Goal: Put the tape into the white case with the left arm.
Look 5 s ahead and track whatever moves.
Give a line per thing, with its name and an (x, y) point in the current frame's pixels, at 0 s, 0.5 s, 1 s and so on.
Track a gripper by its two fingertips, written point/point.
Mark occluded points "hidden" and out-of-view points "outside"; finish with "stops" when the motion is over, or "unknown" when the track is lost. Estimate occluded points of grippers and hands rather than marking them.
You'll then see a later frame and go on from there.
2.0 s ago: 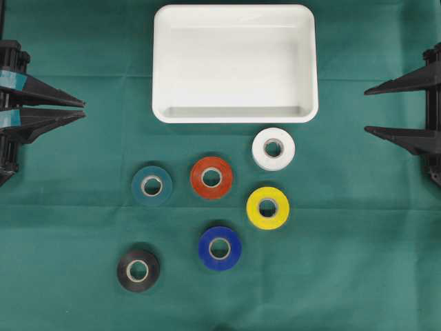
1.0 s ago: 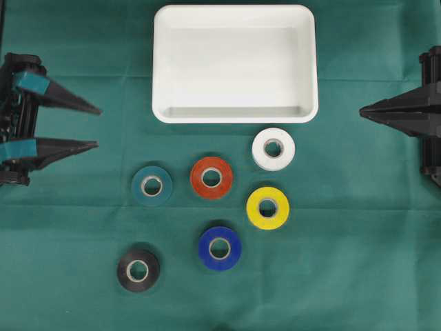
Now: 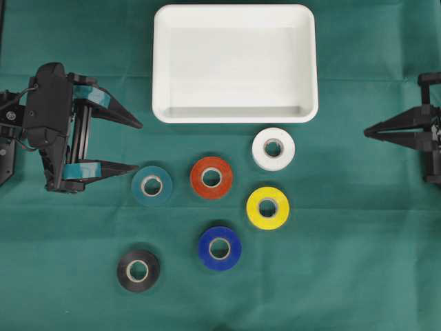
blue tape roll: (220, 248) (220, 248) (220, 248) (220, 248) (220, 248) (220, 248) (220, 248) (220, 248) (224, 243) (228, 244) (215, 243)
robot's left gripper: (140, 121)/(134, 175) (138, 123)/(132, 176) (137, 124)/(131, 177) (170, 145)/(163, 196) (204, 183)/(192, 233) (218, 203)/(206, 252) (225, 206)/(213, 252) (235, 205)/(225, 250) (235, 212)/(228, 244) (235, 223)/(232, 235) (224, 222)/(221, 235)
robot's right gripper: (370, 127)/(370, 127) (379, 133)/(379, 133) stops

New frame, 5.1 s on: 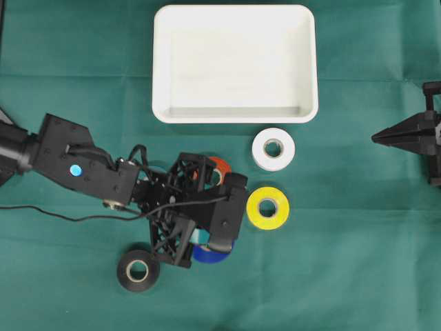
blue tape roll: (212, 242) (223, 169) (230, 92) (224, 50) (222, 47) (221, 51) stops
robot's left gripper: (221, 219)/(218, 232) (229, 152)/(227, 164) (236, 68)/(236, 80) (224, 25)/(225, 37) (224, 20)/(226, 32) (223, 6)/(227, 47) (220, 27)/(222, 70) (204, 73)/(204, 117) (209, 122)/(203, 167) (202, 131)/(195, 176) (177, 135)/(169, 180)

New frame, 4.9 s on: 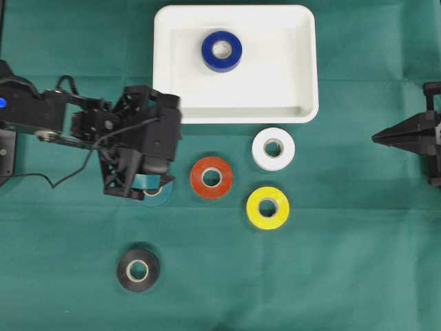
yellow tape roll: (267, 208) (267, 208) (267, 208) (267, 208) (267, 208) (267, 208) (267, 208) (267, 208) (267, 208) (267, 211) (265, 218)
robot's left gripper: (182, 137)/(174, 182) (165, 133)/(157, 179) (165, 134)/(157, 180) (200, 148)/(190, 194) (245, 159)/(236, 204) (274, 171)/(265, 214) (279, 178)/(269, 219) (278, 175)/(270, 214) (278, 175)/(270, 213) (274, 189)/(272, 201) (278, 201)/(274, 214)

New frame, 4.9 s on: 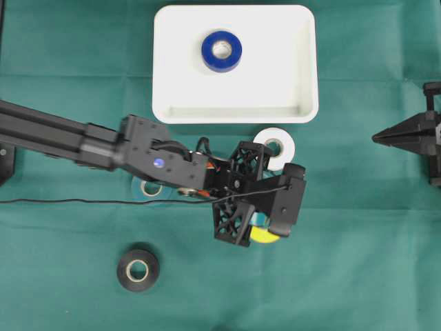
yellow tape roll: (264, 222) (267, 205) (279, 140) (284, 95) (281, 87) stops
robot's left gripper: (276, 199)/(273, 212) (277, 184)/(274, 197) (288, 114)/(287, 127) (288, 66)/(288, 78) (287, 63)/(287, 76) (287, 48)/(288, 91) (280, 54)/(279, 100) (229, 67)/(226, 116) (170, 89)/(166, 139) (126, 100)/(121, 149) (127, 124)/(117, 172)

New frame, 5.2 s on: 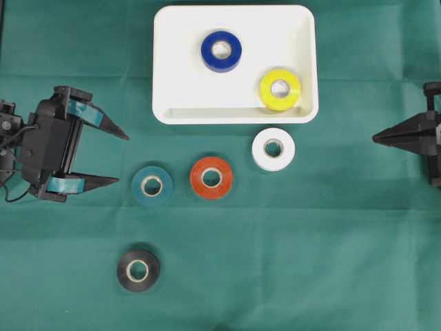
teal tape roll: (152, 186) (152, 186) (152, 186) (152, 186) (152, 186) (154, 183) (158, 182) (168, 174) (191, 143) (225, 93) (233, 78)
robot's left gripper: (127, 135)/(114, 183) (129, 139)/(116, 185) (153, 147)/(140, 190) (163, 151)/(150, 192) (168, 148)/(156, 187) (165, 163)/(162, 173) (169, 166)/(166, 176) (171, 165)/(167, 176) (198, 123)/(196, 134) (228, 72)/(229, 83) (235, 57)/(236, 67)

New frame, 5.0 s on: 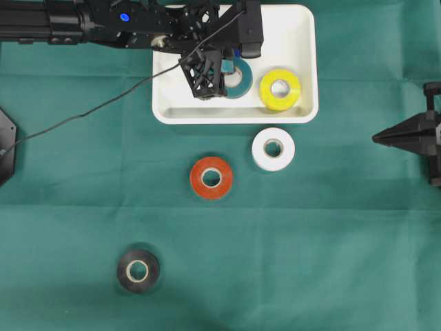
teal tape roll: (233, 78) (237, 82) (240, 84) stops
robot's left gripper: (235, 57)/(236, 67) (233, 44)/(237, 83) (231, 45)/(234, 85) (202, 55)/(203, 100) (184, 60)/(185, 107) (153, 97)/(148, 143) (114, 115)/(105, 162) (108, 116)/(100, 162) (115, 119)/(106, 165) (158, 126)/(149, 171) (207, 130)/(198, 174)

